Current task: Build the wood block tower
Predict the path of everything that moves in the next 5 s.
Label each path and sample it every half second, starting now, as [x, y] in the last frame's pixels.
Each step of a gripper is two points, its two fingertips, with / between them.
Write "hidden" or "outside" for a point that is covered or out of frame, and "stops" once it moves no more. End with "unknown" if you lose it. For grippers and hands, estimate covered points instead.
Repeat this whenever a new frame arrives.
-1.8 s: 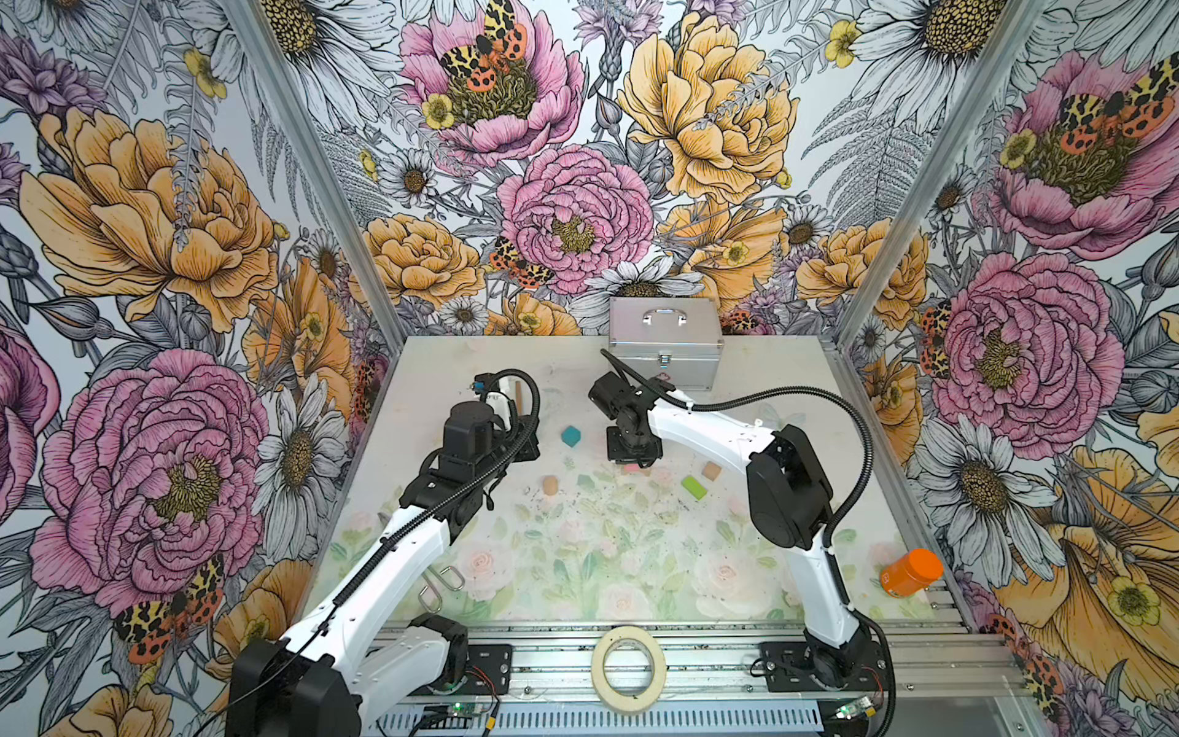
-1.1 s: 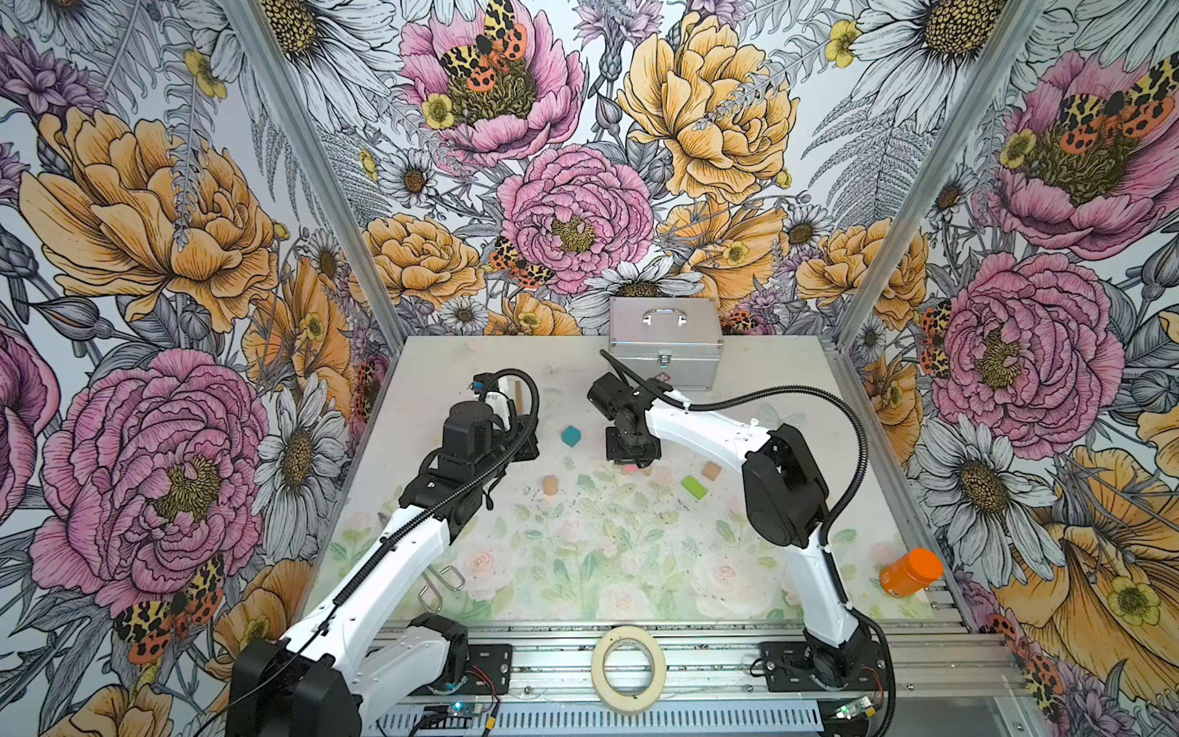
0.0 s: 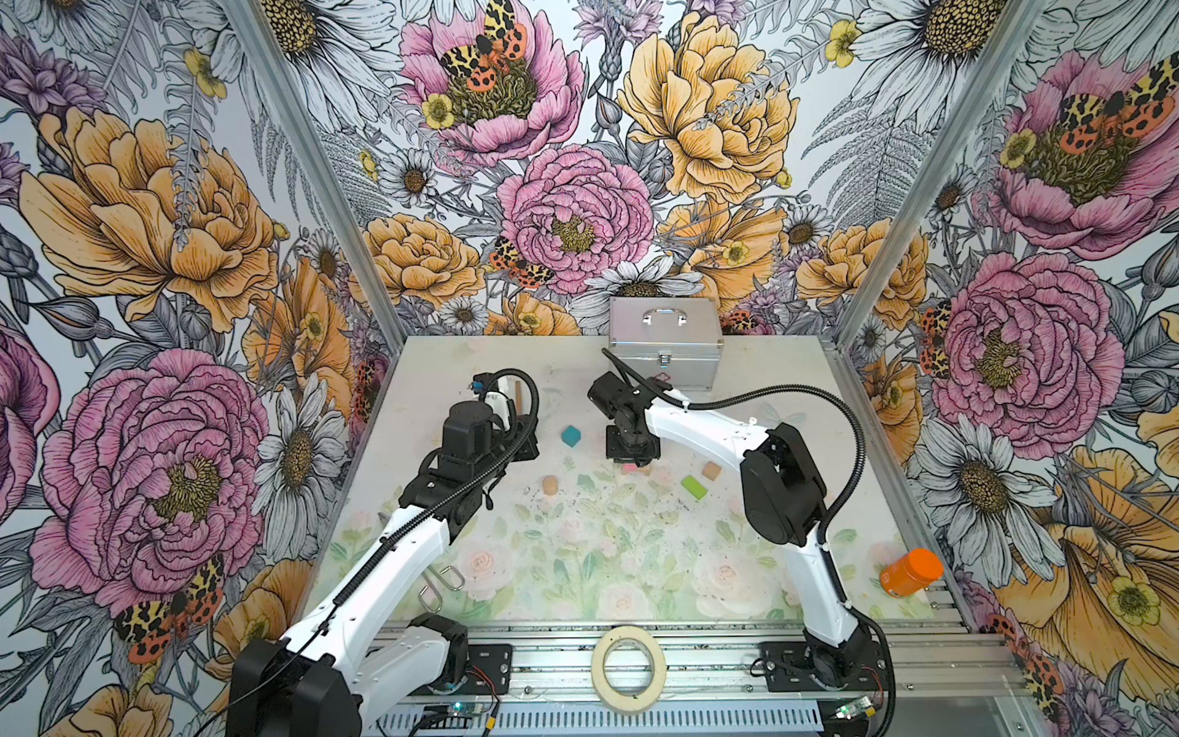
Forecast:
right gripper: [619, 459]/[639, 459] [619, 459]/[639, 459] [619, 459]/[639, 459] [619, 459]/[639, 459] [619, 460]/[639, 460] [619, 461]/[639, 461] [619, 461]/[639, 461] [619, 461]/[639, 461] [615, 461]/[643, 461] [643, 444]/[671, 446] [673, 433]/[700, 435]

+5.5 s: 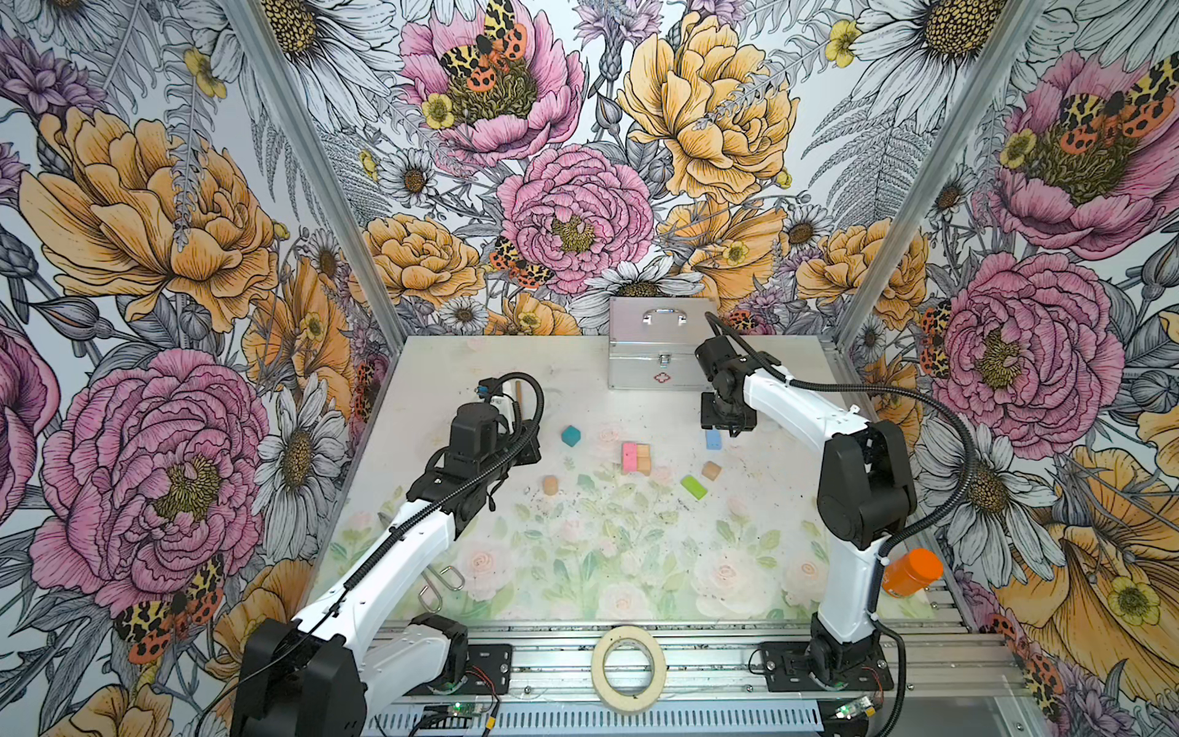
light blue rectangular block: [713, 437] [713, 437] [713, 437] [712, 437] [711, 438] [711, 439] [701, 440] [683, 443] [663, 448] [656, 451] [652, 451]
right gripper: [707, 429]/[733, 429] [702, 435]/[728, 435] [701, 437]/[725, 437] [702, 439]/[723, 439] [702, 439]/[721, 439] [702, 440]/[720, 440] [691, 442]/[710, 442] [674, 445]/[694, 445] [654, 450]/[674, 450] [646, 453]/[667, 453] [643, 453]/[663, 453]

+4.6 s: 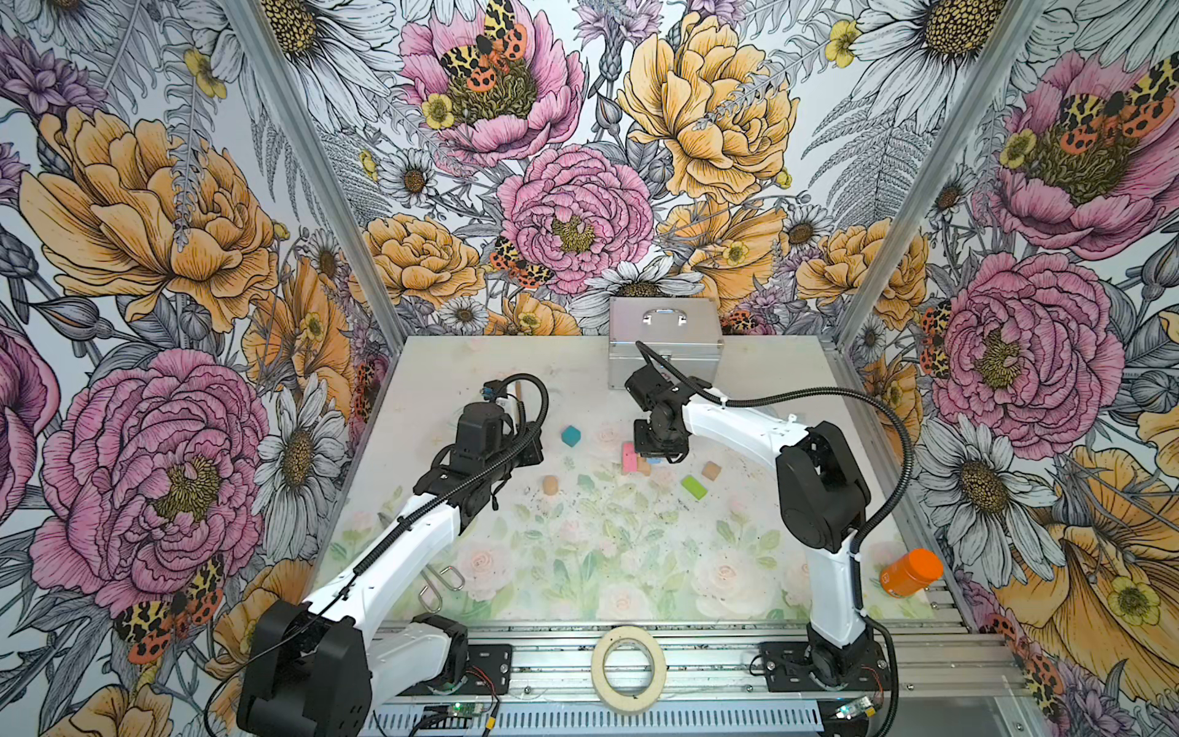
left gripper: [538, 462]/[540, 448] [538, 463]/[540, 448] [538, 464]/[539, 450] [536, 464]/[538, 450] [536, 464]/[538, 450] [536, 464]/[538, 450] [536, 464]/[538, 450] [537, 464]/[539, 450] [563, 464]/[565, 450] [596, 460]/[596, 448] [611, 460]/[611, 451]

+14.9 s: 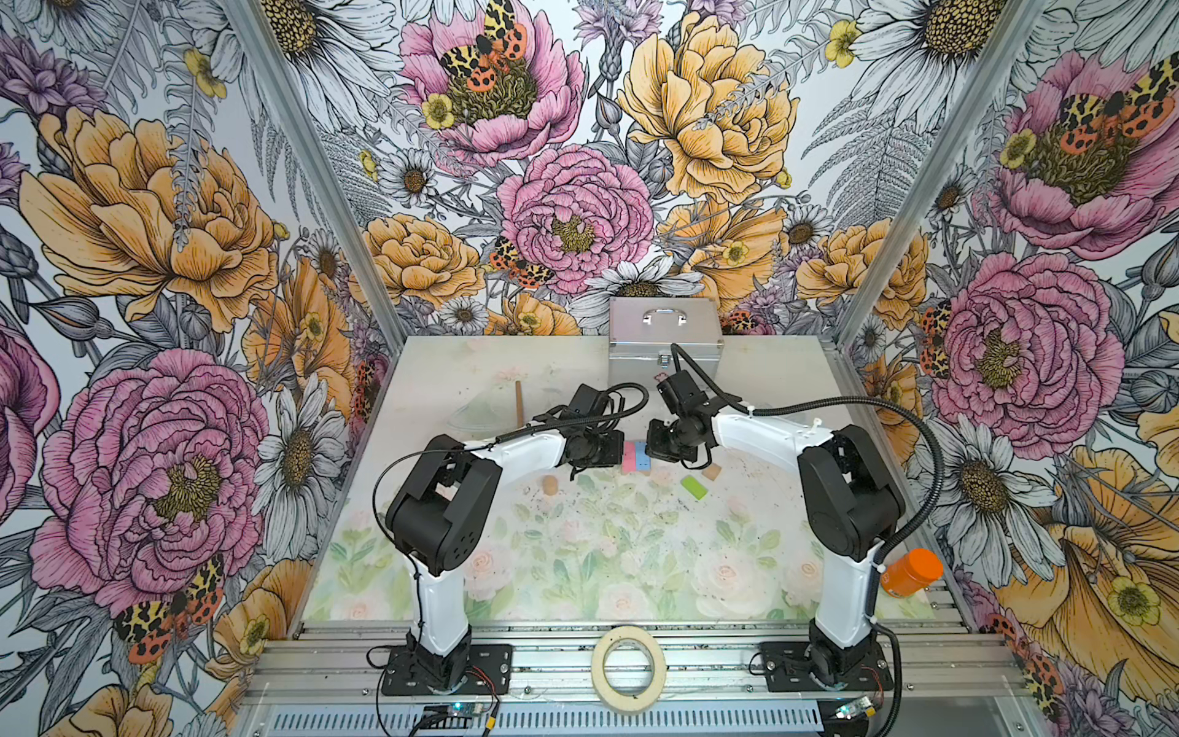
left gripper: [623, 462]/[623, 453] [621, 461]/[621, 451] [597, 448]/[597, 439] [567, 448]/[567, 439] stops
right gripper: [647, 455]/[652, 457] [648, 451]/[654, 453] [669, 453]/[674, 455] [683, 477]/[698, 488] [678, 477]/[706, 496] [678, 475]/[707, 497] [679, 474]/[707, 497] [679, 476]/[703, 491] [677, 474]/[704, 482] stops

